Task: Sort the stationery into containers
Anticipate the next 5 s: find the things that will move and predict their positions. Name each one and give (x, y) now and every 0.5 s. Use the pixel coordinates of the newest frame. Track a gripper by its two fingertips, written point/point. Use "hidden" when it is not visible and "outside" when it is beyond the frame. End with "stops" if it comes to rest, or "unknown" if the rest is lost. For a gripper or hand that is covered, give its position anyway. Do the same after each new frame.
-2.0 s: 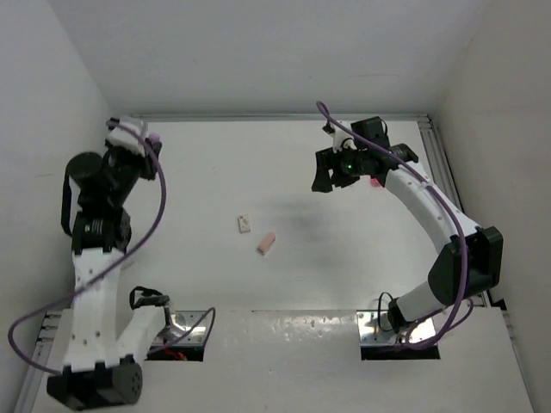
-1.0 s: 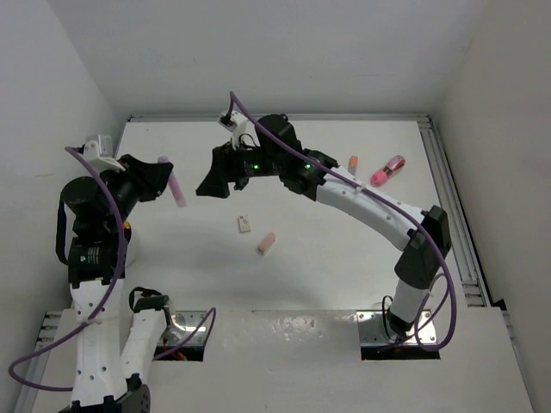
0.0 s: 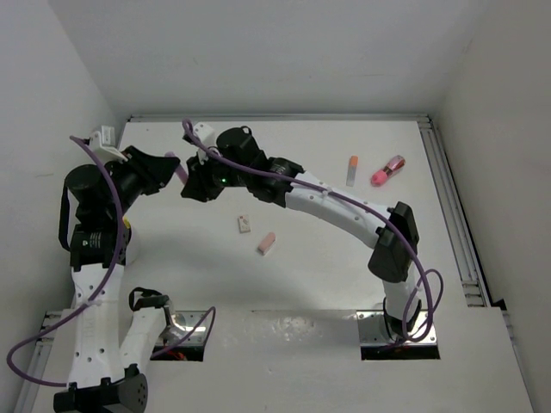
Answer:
purple highlighter: (181, 173) (196, 177) (205, 180) (204, 183) (204, 186) (155, 193) (125, 229) hidden hidden hidden hidden
left gripper: (180, 160)/(175, 157) (194, 162)/(183, 151) (204, 163)/(193, 151) (206, 167)/(200, 158) (207, 172)/(201, 165) (164, 182)/(150, 181) (135, 223)/(121, 221) (131, 237)/(118, 233) (129, 240)/(117, 235) (132, 238)/(120, 233) (136, 231)/(124, 227)
right gripper: (182, 195)/(191, 189) (197, 201)/(205, 193) (206, 207)/(214, 198) (206, 211)/(214, 197) (207, 213)/(215, 191) (248, 191)/(262, 174) (259, 194)/(274, 179) stops

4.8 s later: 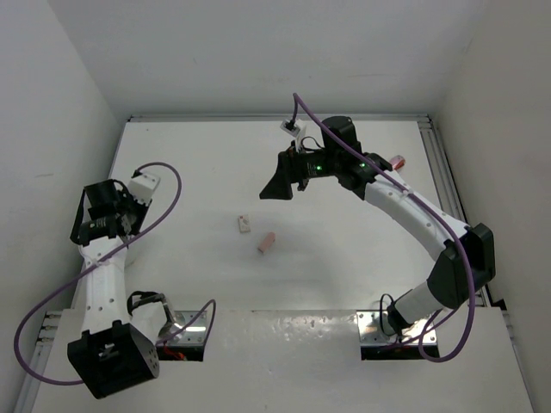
orange-capped highlighter: hidden hidden hidden hidden hidden hidden (352, 170) (352, 170) (352, 170) (347, 170) (304, 162)
left gripper: (135, 233)/(123, 230) (137, 227)/(125, 224) (139, 227)/(126, 224) (141, 224)/(127, 222) (141, 228)/(126, 225) (144, 225)/(118, 220) (153, 197)/(128, 192) (176, 187)/(152, 180) (181, 185)/(158, 179) (183, 187)/(160, 180) (203, 182)/(186, 178)
right gripper: (260, 197)/(275, 181) (260, 197)/(275, 181) (260, 198)/(275, 182) (260, 198)/(275, 182) (261, 198)/(275, 182) (268, 193)/(284, 178) (301, 177)/(324, 171) (333, 170)/(356, 166) (341, 174)/(359, 170) (342, 175)/(353, 172) (301, 167)/(310, 161)

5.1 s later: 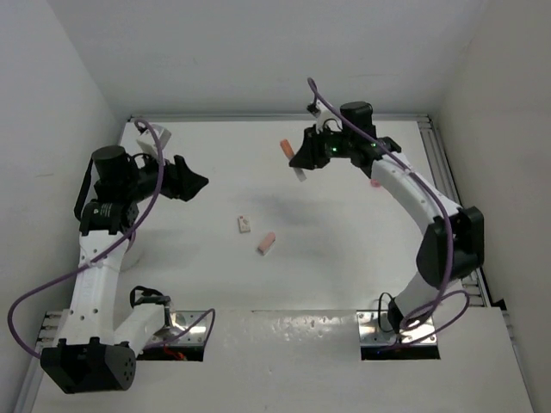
orange-capped highlighter: (293, 160) (249, 179) (231, 185) (223, 188) (205, 180) (159, 191) (134, 213) hidden hidden (127, 224) (127, 227)
left gripper: (208, 181)/(193, 177) (217, 175)/(203, 166) (218, 175)/(207, 169) (218, 178)/(211, 174) (205, 173)/(198, 169) (167, 187)/(155, 183) (142, 219)/(130, 215) (137, 225)/(125, 221) (136, 223)/(124, 219) (136, 223)/(124, 219) (134, 223)/(118, 220)
right gripper: (289, 164)/(298, 158) (245, 185)/(253, 176) (228, 191)/(236, 182) (219, 195)/(228, 186) (222, 192)/(237, 189) (251, 183)/(273, 189) (270, 178)/(291, 183) stops

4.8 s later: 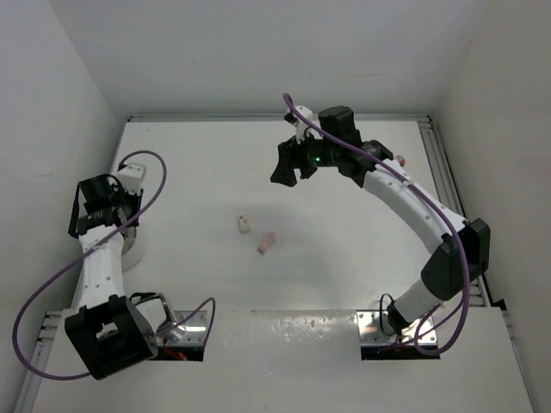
pink-capped clear tube: (387, 170) (387, 170) (387, 170) (387, 170) (387, 170) (388, 170) (389, 171) (381, 173) (330, 191) (287, 182) (246, 167)
left gripper: (136, 225)/(123, 222) (132, 219)/(110, 217) (147, 211)/(125, 211) (168, 209)/(150, 213) (185, 207)/(168, 214) (199, 202)/(181, 208) (203, 200)/(185, 206) (205, 201)/(187, 205) (209, 203)/(193, 206) (220, 190)/(206, 187) (232, 173)/(222, 163)
right gripper: (270, 180)/(292, 185) (271, 181)/(293, 186) (285, 193)/(306, 196) (316, 187)/(336, 182) (361, 171)/(380, 162) (373, 174)/(400, 183) (378, 178)/(404, 181) (374, 179)/(387, 179) (329, 199)/(337, 192) (285, 190)/(292, 179) (241, 174)/(247, 160)

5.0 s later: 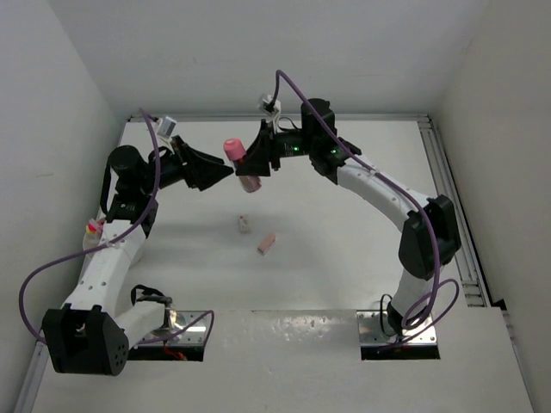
pink-capped clear tube: (242, 165) (236, 169) (229, 173) (191, 193) (146, 218) (130, 227) (129, 227) (130, 230) (129, 229) (129, 227) (130, 224)
left gripper: (233, 171)/(223, 161) (233, 168)/(223, 159) (232, 164)/(223, 157) (197, 184)/(183, 179) (155, 209)/(134, 207) (139, 223)/(116, 220) (138, 231)/(116, 225) (138, 231)/(116, 226) (139, 229)/(117, 224) (140, 228)/(118, 223) (143, 222)/(121, 218)
right gripper: (237, 173)/(244, 158) (230, 178)/(237, 162) (223, 182)/(231, 165) (229, 179)/(237, 163) (239, 175)/(245, 158) (243, 173)/(249, 156) stops

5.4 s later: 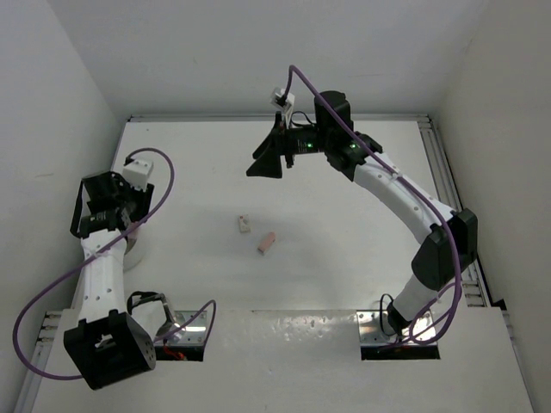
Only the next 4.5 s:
pink-capped clear tube: (132, 221) (157, 185) (184, 172) (201, 171) (241, 162) (274, 157) (287, 155) (288, 156) stops
left gripper: (145, 218)/(123, 213) (165, 178)/(149, 173) (192, 163)/(179, 155) (209, 162)/(196, 153) (203, 151)/(183, 144) (186, 147)/(161, 132) (176, 150)/(151, 128) (173, 153)/(151, 130) (171, 156)/(151, 132) (170, 158)/(152, 132)
right gripper: (246, 174)/(253, 156) (232, 183)/(238, 162) (207, 197)/(210, 173) (194, 193)/(200, 174) (227, 177)/(239, 165) (264, 166)/(277, 162) (277, 160)/(292, 159) (277, 160)/(294, 159) (277, 164)/(298, 161) (277, 168)/(301, 163)

